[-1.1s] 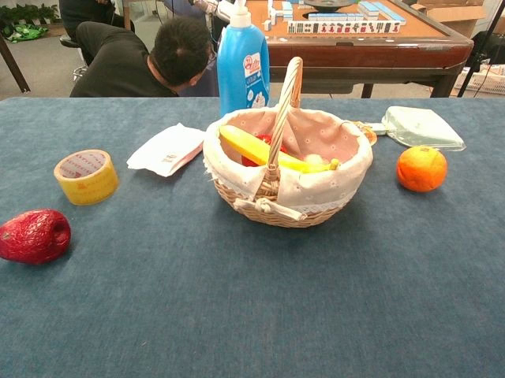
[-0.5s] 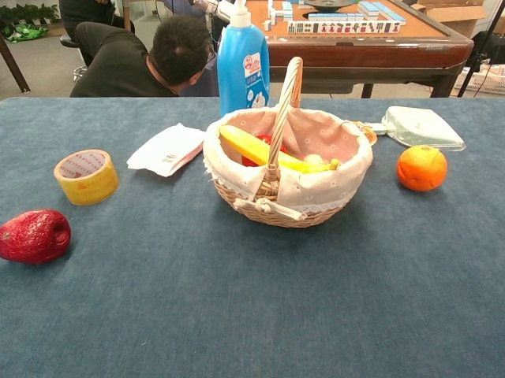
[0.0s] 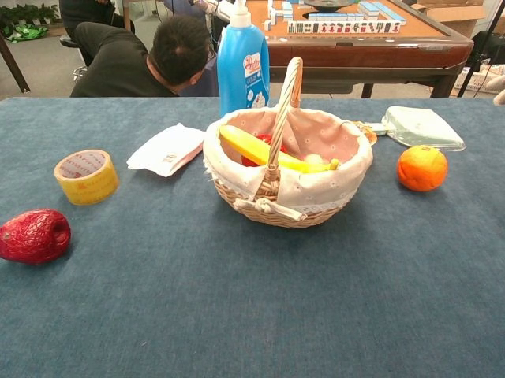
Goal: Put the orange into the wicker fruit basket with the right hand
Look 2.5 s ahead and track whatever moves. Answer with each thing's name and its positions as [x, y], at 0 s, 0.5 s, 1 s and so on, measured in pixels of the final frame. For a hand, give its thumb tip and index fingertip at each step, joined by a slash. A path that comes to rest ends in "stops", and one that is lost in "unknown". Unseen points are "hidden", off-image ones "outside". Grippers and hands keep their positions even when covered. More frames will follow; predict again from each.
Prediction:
orange: [421, 169] [421, 169] [418, 164] [384, 111] [342, 119] [325, 139]
yellow banana: [270, 154] [270, 154] [268, 154] [257, 154] [264, 154] [264, 155]
right robot hand: [503, 154]/[487, 86] [466, 184]/[430, 118] [431, 179]/[406, 140] [399, 128]/[374, 83] [368, 117]/[337, 57] [431, 100]/[403, 32]

